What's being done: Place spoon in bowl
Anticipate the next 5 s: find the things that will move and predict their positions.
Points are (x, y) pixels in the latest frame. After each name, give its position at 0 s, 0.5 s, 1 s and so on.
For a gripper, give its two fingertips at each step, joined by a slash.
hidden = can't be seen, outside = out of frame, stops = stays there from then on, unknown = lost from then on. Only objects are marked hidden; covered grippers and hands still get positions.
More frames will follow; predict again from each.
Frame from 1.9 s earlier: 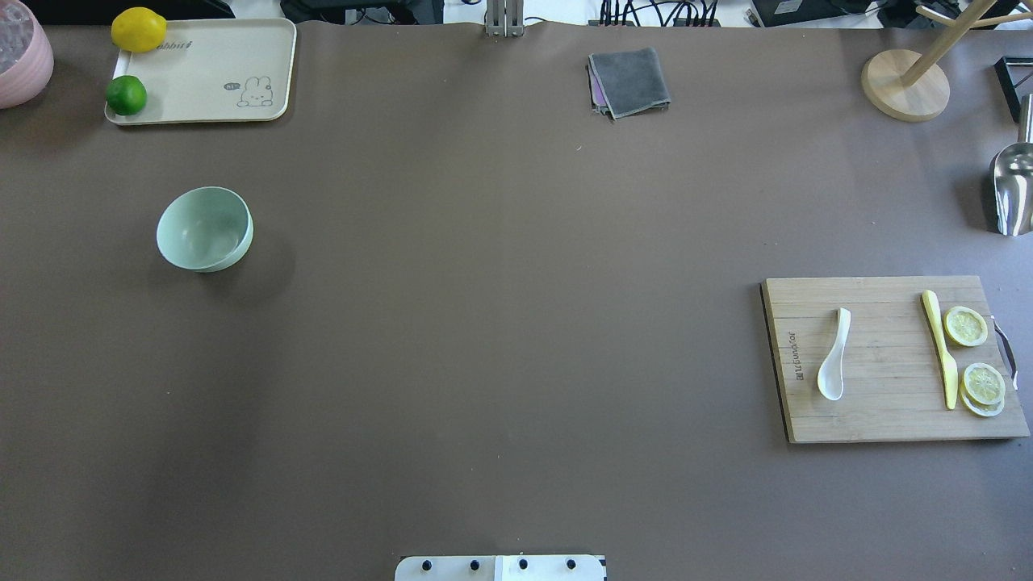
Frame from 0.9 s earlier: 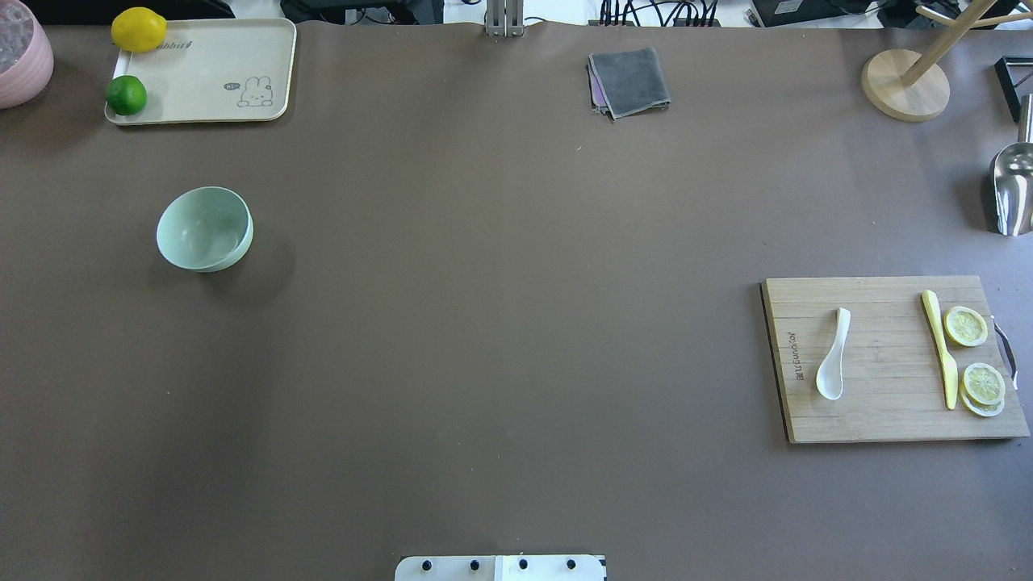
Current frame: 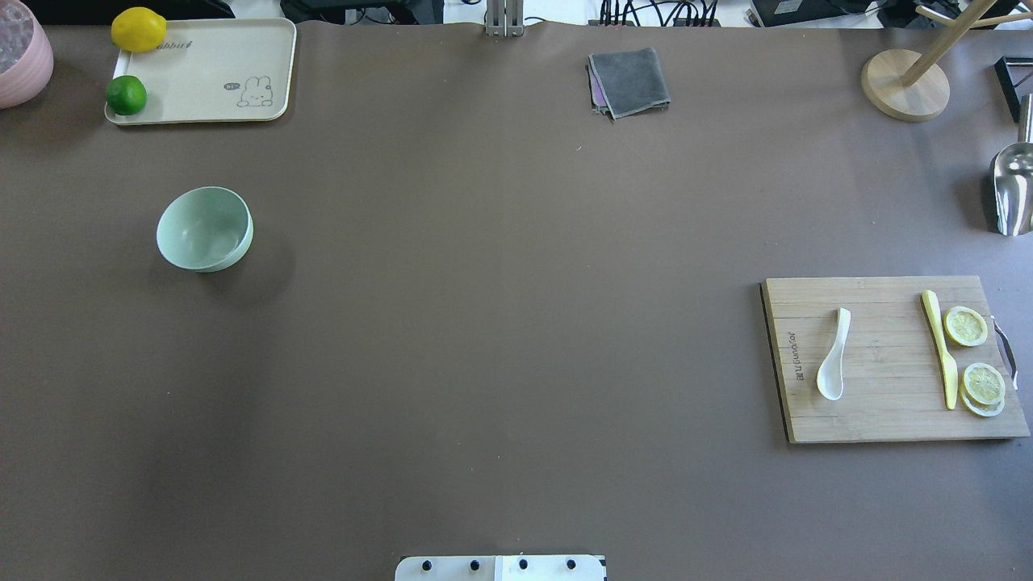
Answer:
mint green bowl: (205, 229) (205, 229) (205, 229) (205, 229) (207, 229) (222, 226) (263, 205) (455, 242) (486, 263) (490, 273) (493, 283)
robot's left gripper: outside outside outside/(24, 201) (110, 204)/(155, 212) (147, 220)/(189, 228) (189, 215)/(194, 216) (300, 202)/(302, 202) (418, 247)/(420, 247) (443, 264)/(445, 264) (451, 276)/(460, 276) (374, 234)/(425, 236)
robot's right gripper: outside outside (919, 232)/(983, 236) (902, 236)/(965, 240) stops

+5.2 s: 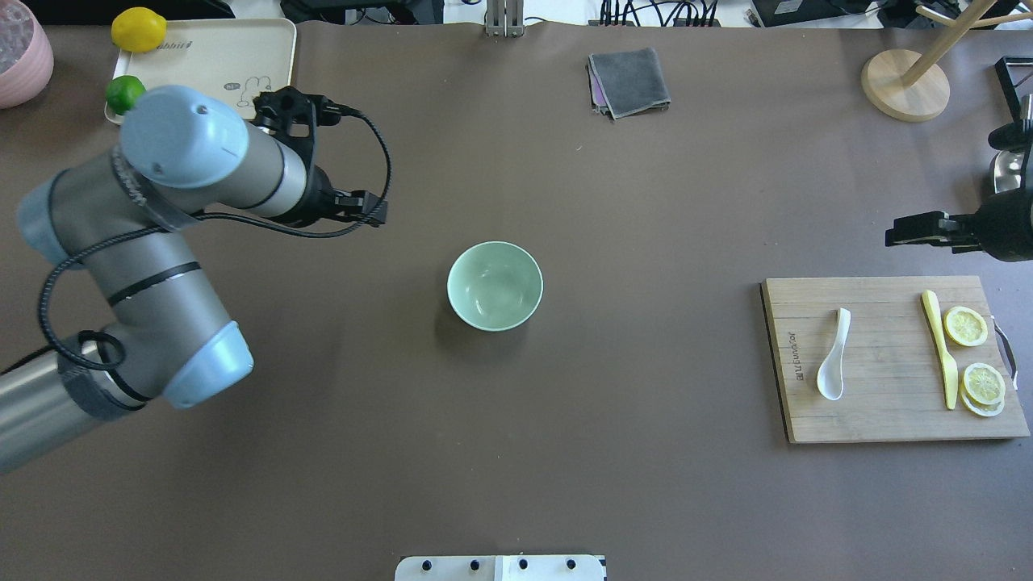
white ceramic spoon: (834, 358) (834, 358) (834, 358) (834, 358) (835, 359) (837, 361) (830, 359) (800, 349) (654, 324) hidden hidden
robot's left gripper: (315, 213)/(376, 219) (99, 157)/(159, 181) (26, 145)/(85, 173) (24, 145)/(83, 173) (24, 146)/(83, 174) (24, 146)/(84, 174) (25, 147)/(85, 174) (26, 148)/(86, 175) (30, 146)/(91, 171) (27, 149)/(88, 174) (23, 155)/(84, 178)
robot's right gripper: (889, 239)/(951, 245) (862, 263)/(924, 282) (822, 300)/(879, 319) (820, 315)/(871, 332) (823, 325)/(866, 338) (834, 334)/(845, 337) (825, 330)/(836, 333) (759, 307)/(770, 311) (642, 304)/(653, 310) (526, 279)/(535, 287) (510, 253)/(523, 265)

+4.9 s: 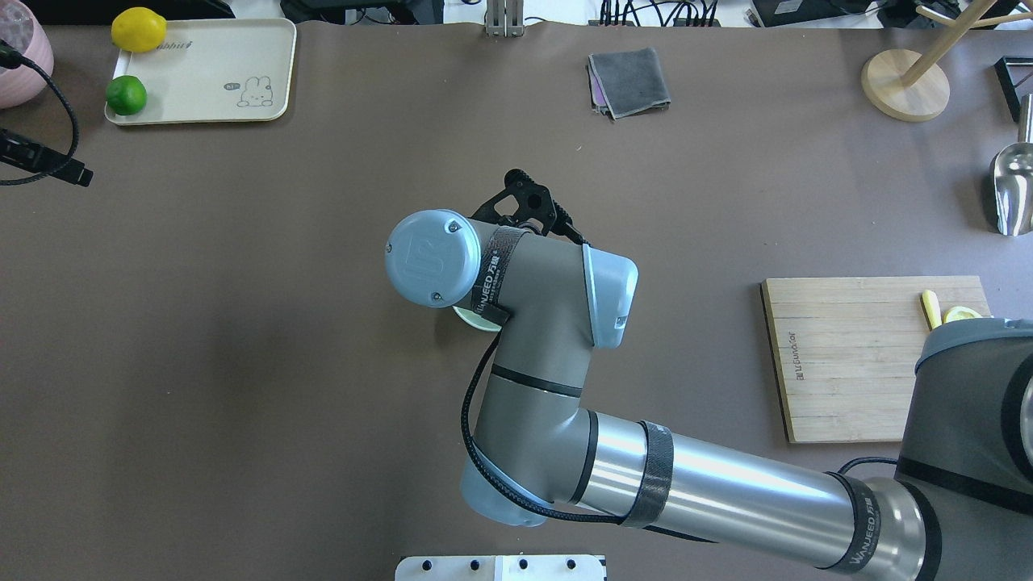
robot's left gripper: (24, 154)/(85, 177) (19, 160)/(80, 182) (8, 170)/(68, 193) outside/(4, 201) outside outside outside outside outside stops
robot's right gripper: (511, 258)/(521, 268) (500, 239)/(546, 271) (642, 249)/(712, 261) (794, 222)/(871, 217) (1013, 208)/outside outside outside outside outside stops

